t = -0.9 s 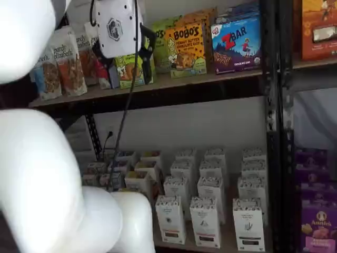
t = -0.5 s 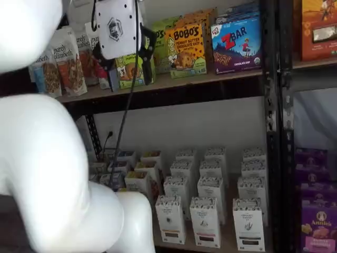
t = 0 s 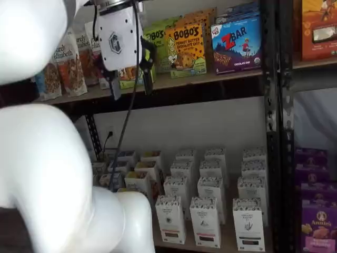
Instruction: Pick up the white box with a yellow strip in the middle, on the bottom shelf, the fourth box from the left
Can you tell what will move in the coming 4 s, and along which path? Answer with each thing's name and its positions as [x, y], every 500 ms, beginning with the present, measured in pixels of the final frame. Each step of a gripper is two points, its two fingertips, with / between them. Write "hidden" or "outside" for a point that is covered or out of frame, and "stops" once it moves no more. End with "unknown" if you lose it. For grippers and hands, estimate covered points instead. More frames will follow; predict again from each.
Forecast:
gripper: [118, 93]/[148, 89] [119, 111]/[148, 109] [122, 135]/[148, 134] [120, 155]/[145, 156] [120, 173]/[143, 174] [124, 184]/[145, 185] [134, 190]/[154, 192] [145, 195]/[164, 196] [153, 197]/[171, 198]

